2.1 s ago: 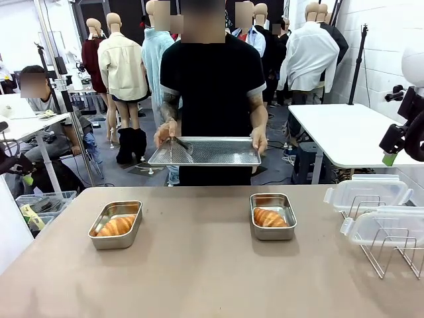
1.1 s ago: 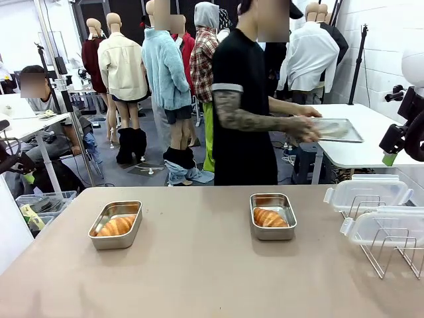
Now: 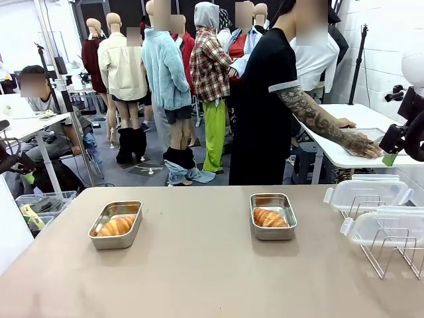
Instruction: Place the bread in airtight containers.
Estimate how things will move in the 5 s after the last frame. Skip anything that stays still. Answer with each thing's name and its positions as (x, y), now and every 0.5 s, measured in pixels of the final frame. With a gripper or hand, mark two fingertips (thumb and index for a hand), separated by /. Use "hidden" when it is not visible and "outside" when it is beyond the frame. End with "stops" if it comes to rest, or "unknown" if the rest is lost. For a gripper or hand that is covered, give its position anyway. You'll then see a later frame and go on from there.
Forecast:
hand on the left: (378, 144)/(382, 154) (273, 170)/(269, 180) (210, 182)/(204, 191) (174, 184)/(170, 192) (170, 184)/(166, 192) (177, 184)/(173, 192) (183, 184)/(180, 193) stops
hand on the right: (344, 127)/(356, 126) (310, 145)/(319, 148) (278, 165)/(285, 170) (248, 184)/(253, 192) (242, 184)/(248, 192) (250, 184)/(255, 192) (257, 184)/(262, 192) (260, 184)/(264, 192) stops
robot's right gripper: (421, 159)/(387, 164) (421, 159)/(387, 164) (421, 159)/(387, 164) (421, 159)/(387, 164) (418, 161)/(389, 172) (394, 179)/(391, 199) (384, 196)/(400, 218) (381, 201)/(396, 223) (379, 209)/(392, 229) (378, 216)/(385, 228) (381, 222)/(382, 224)

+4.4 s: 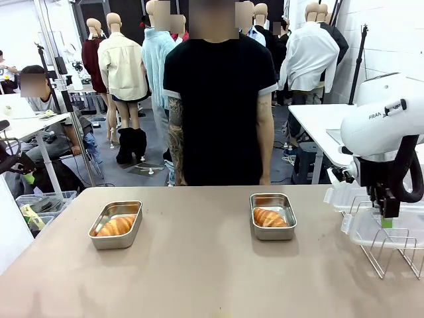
clear plastic lid: (393, 227) (395, 227) (397, 228) (390, 217) (364, 169) (309, 131) (277, 118) (271, 118) (271, 117) (252, 124) (228, 132)
hand on the left: (186, 184)/(183, 193) (186, 184)/(183, 193) (186, 184)/(183, 193) (186, 184)/(183, 193) (186, 184)/(183, 193) (210, 165)/(208, 179) (237, 135)/(247, 147) (239, 129)/(257, 128) (239, 127)/(257, 127) (228, 126)/(236, 130) (213, 124)/(210, 134)
hand on the right: (260, 184)/(265, 192) (260, 184)/(265, 192) (260, 184)/(265, 192) (260, 184)/(265, 192) (261, 184)/(266, 192) (270, 165)/(275, 178) (288, 132)/(283, 145) (298, 123)/(283, 123) (299, 122)/(285, 121) (273, 123)/(263, 121) (240, 125)/(237, 121)
robot's right gripper: (378, 215)/(386, 228) (381, 221)/(383, 225) (381, 222)/(382, 223) (377, 212)/(378, 214) (350, 167)/(351, 169) (291, 124)/(293, 126) (264, 113)/(265, 114) (261, 115)/(262, 116) (263, 107)/(267, 114) (297, 98)/(306, 113) (357, 118)/(365, 135)

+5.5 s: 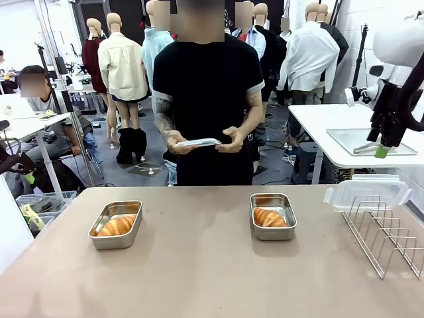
clear plastic lid: (197, 142) (191, 138) (197, 141) (215, 146) (251, 173) (270, 204) (273, 210) stops
hand on the left: (187, 142)/(195, 146) (178, 138)/(190, 142) (183, 138)/(195, 144) (200, 142)/(206, 150) (235, 169)/(226, 177) (255, 199)/(240, 206) (256, 204)/(246, 213) (260, 206)/(255, 219) (284, 215)/(278, 236) (268, 193)/(261, 215) (184, 171)/(178, 180)
hand on the right: (223, 132)/(216, 146) (211, 134)/(208, 142) (215, 138)/(213, 145) (233, 143)/(232, 149) (265, 167)/(280, 173) (283, 196)/(299, 200) (286, 203)/(300, 207) (285, 201)/(294, 208) (273, 191)/(284, 203) (265, 188)/(280, 193) (259, 183)/(272, 185)

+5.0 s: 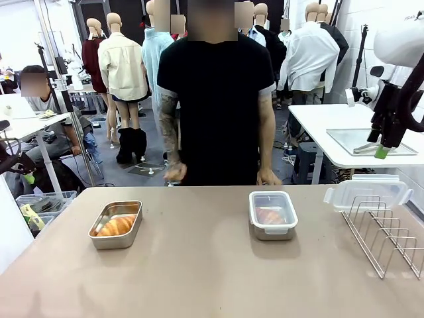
clear plastic lid: (368, 194) (368, 194) (368, 194) (368, 194) (368, 194) (368, 193) (368, 192) (367, 191) (354, 165) (337, 132) (304, 108)
hand on the left: (184, 171)/(178, 180) (164, 183)/(159, 190) (166, 184)/(160, 191) (168, 184)/(163, 191) (175, 184)/(170, 192) (181, 184)/(176, 192) (183, 184)/(178, 192) (184, 184)/(179, 192) (184, 184)/(180, 192) (185, 184)/(180, 192) (207, 171)/(203, 181)
hand on the right: (259, 183)/(272, 185) (244, 184)/(249, 191) (242, 184)/(247, 191) (243, 184)/(248, 192) (250, 184)/(255, 192) (255, 184)/(261, 192) (257, 184)/(262, 192) (258, 184)/(263, 192) (258, 184)/(263, 192) (258, 184)/(263, 192) (271, 167)/(277, 180)
robot's right gripper: (372, 143)/(378, 158) (372, 143)/(378, 158) (372, 143)/(378, 158) (366, 160)/(371, 177) (363, 173)/(368, 190) (358, 180)/(364, 194) (360, 184)/(363, 192) (361, 188)/(362, 189) (361, 174)/(361, 175) (347, 129)/(348, 130) (298, 107)/(299, 108)

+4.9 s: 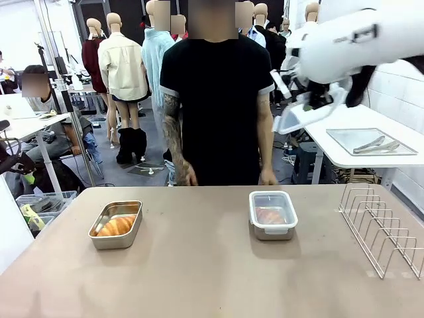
clear plastic lid: (311, 109) (284, 108) (278, 110) (277, 113) (265, 116) (237, 120) (214, 129) (191, 138) (176, 143) (158, 157) (122, 187)
hand on the left: (197, 184)/(189, 189) (236, 138)/(245, 148) (249, 127)/(265, 122) (248, 128)/(265, 124) (239, 127)/(253, 134) (216, 124)/(228, 142) (196, 131)/(208, 143) (177, 137)/(188, 145) (164, 140)/(170, 147) (149, 153)/(136, 158) (112, 182)/(93, 190)
hand on the right: (262, 183)/(270, 188) (294, 128)/(291, 145) (302, 115)/(289, 115) (301, 117)/(289, 117) (285, 113)/(276, 115) (252, 107)/(249, 111) (231, 120)/(228, 126) (209, 134)/(207, 140) (195, 141)/(193, 148) (177, 153)/(180, 160) (141, 180)/(150, 187)
robot's right gripper: (307, 109)/(308, 111) (277, 104)/(278, 106) (274, 107)/(275, 108) (274, 107)/(275, 109) (293, 95)/(302, 105) (349, 111)/(371, 125) (365, 137)/(386, 149) stops

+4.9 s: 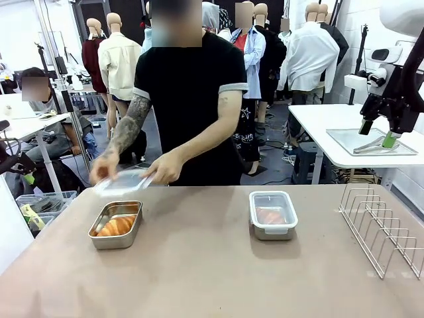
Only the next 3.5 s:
clear plastic lid: (123, 182) (118, 207) (115, 217) stops
hand on the left: (114, 177)/(95, 185) (106, 202)/(89, 208) (103, 212)/(89, 218) (111, 208)/(88, 219) (121, 200)/(104, 212) (133, 194)/(126, 204) (148, 189)/(142, 197) (164, 184)/(158, 191)
hand on the right: (142, 176)/(150, 182) (135, 200)/(148, 206) (133, 211)/(144, 221) (134, 211)/(138, 228) (116, 222)/(118, 241) (137, 219)/(141, 235) (192, 201)/(197, 213) (246, 184)/(252, 191)

